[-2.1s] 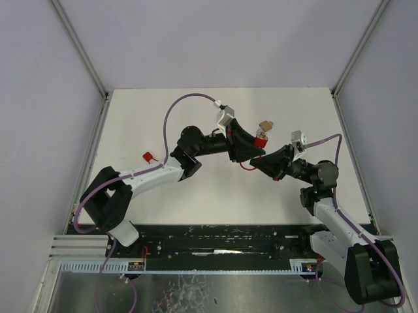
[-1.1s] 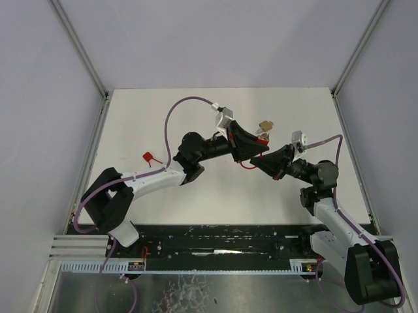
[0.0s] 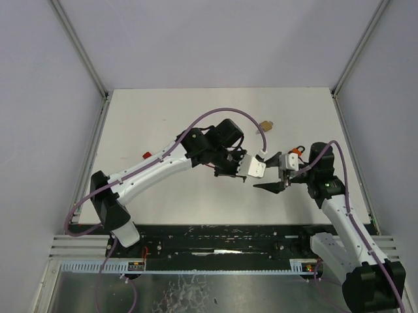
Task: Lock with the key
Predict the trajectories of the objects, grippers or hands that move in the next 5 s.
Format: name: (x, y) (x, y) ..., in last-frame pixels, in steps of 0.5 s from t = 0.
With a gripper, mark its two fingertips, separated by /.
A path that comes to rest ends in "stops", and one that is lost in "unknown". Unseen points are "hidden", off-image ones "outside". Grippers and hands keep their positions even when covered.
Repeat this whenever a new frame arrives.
red cable padlock: (229, 168) (233, 168) (233, 167) (234, 167) (235, 167) (233, 167) (234, 166) (234, 169) stops
small silver key: (245, 179) hidden hidden hidden (255, 171) hidden (255, 170) (254, 174) (256, 173) stops
robot's left gripper: (236, 172)/(235, 176) (241, 171)/(240, 175) (243, 170)/(242, 174) (242, 173)/(241, 177) (243, 174)/(242, 178) (245, 165)/(244, 169) (246, 171)/(245, 175) (247, 174)/(246, 177) (247, 174)/(246, 178) (250, 170)/(250, 173) (249, 172)/(249, 175)
robot's right gripper: (253, 184)/(253, 167) (249, 178)/(249, 170) (249, 171)/(249, 169) (249, 173)/(249, 173) (251, 174)/(251, 174) (253, 167)/(253, 167) (255, 170)/(256, 168) (253, 173)/(254, 169) (252, 173)/(253, 171) (257, 169)/(257, 167) (255, 171)/(256, 165)

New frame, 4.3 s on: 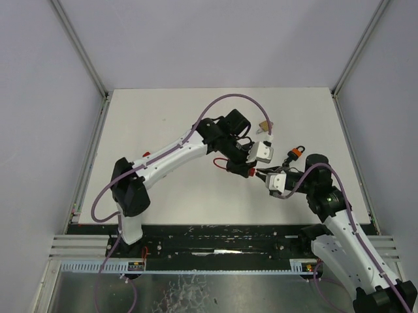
small silver key: (257, 173) (258, 173) (258, 174) (258, 174) (257, 173) (257, 173) (259, 175) (259, 175) hidden (264, 166) (263, 167)
robot's left gripper: (249, 172)/(248, 176) (249, 172)/(249, 176) (248, 172)/(248, 176) (249, 172)/(248, 176) (248, 173)/(248, 177) (248, 172)/(247, 176) (249, 175)/(249, 178) (250, 175)/(249, 179) (247, 171)/(246, 175) (255, 165)/(254, 169) (246, 172)/(245, 176)
robot's right gripper: (256, 173)/(256, 170) (256, 171)/(256, 168) (258, 170)/(260, 163) (256, 172)/(256, 168) (255, 172)/(255, 171) (254, 170)/(254, 170) (257, 175)/(257, 175) (257, 174)/(257, 174) (253, 171)/(253, 171) (262, 165)/(262, 165) (255, 175)/(255, 175)

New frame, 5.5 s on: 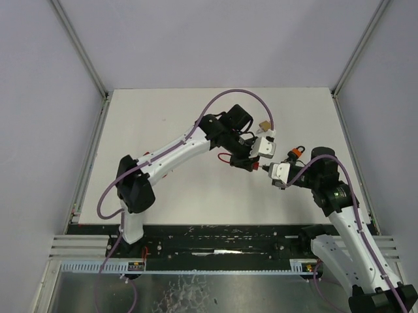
red cable padlock: (241, 162) (230, 164) (232, 170) (234, 167) stops
small silver key: (261, 167) (252, 170) (253, 175) (255, 171) stops
robot's left gripper: (252, 165)/(251, 169) (243, 168)/(242, 172) (244, 173)/(244, 177) (247, 171)/(246, 175) (247, 170)/(247, 174) (249, 171)/(248, 174) stops
robot's right gripper: (264, 166)/(264, 166) (263, 172)/(263, 169) (254, 175)/(256, 165) (252, 173)/(254, 166) (253, 170)/(254, 166) (254, 171)/(255, 166) (254, 170)/(255, 166) (253, 172)/(254, 169) (255, 173)/(255, 170) (256, 176)/(258, 166) (256, 170)/(256, 167)

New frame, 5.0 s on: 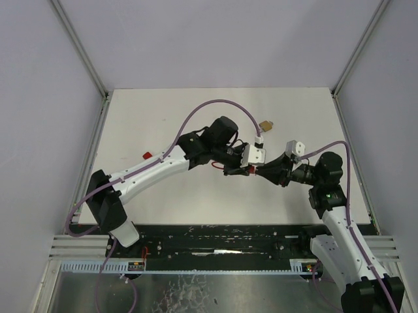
red cable padlock: (236, 168) (236, 169) (237, 167) (233, 167) (228, 173) (224, 183) (227, 186) (228, 187) (228, 189) stops
small silver key: (257, 171) (256, 173) (258, 169) (254, 168) (249, 172) (246, 180) (248, 185) (249, 185) (248, 186) (248, 189) (249, 190)
robot's left gripper: (251, 171)/(250, 175) (251, 172)/(250, 176) (252, 170)/(251, 174) (250, 170)/(250, 174) (238, 179)/(239, 182) (240, 186)/(240, 190) (241, 187)/(242, 191) (242, 188)/(243, 192) (241, 189)/(242, 193) (241, 193)/(242, 196) (242, 194)/(242, 197)
robot's right gripper: (256, 170)/(256, 167) (256, 170)/(256, 169) (258, 170)/(258, 167) (259, 175)/(263, 160) (256, 177)/(257, 162) (255, 178)/(254, 164) (251, 186)/(249, 176) (248, 186)/(247, 182) (246, 185)/(246, 184) (247, 189)/(247, 189) (247, 188)/(247, 188)

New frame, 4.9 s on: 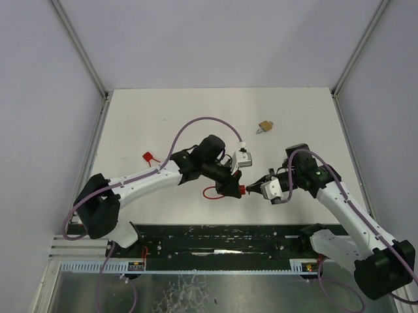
robot's right gripper: (247, 189)/(247, 189) (247, 189)/(247, 189) (250, 190)/(248, 176) (246, 192)/(244, 181) (243, 188)/(242, 182) (243, 188)/(242, 183) (242, 188)/(242, 185) (246, 186)/(245, 184) (245, 183)/(245, 183) stops

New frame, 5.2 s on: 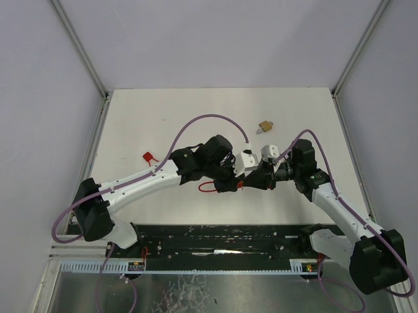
robot's left gripper: (237, 187)/(237, 191) (236, 188)/(237, 192) (236, 190)/(237, 194) (237, 188)/(238, 192) (237, 188)/(238, 191) (237, 190)/(238, 193) (237, 191)/(238, 194) (237, 191)/(238, 195) (237, 193)/(238, 196) (242, 197)/(242, 199) (241, 196)/(241, 200)

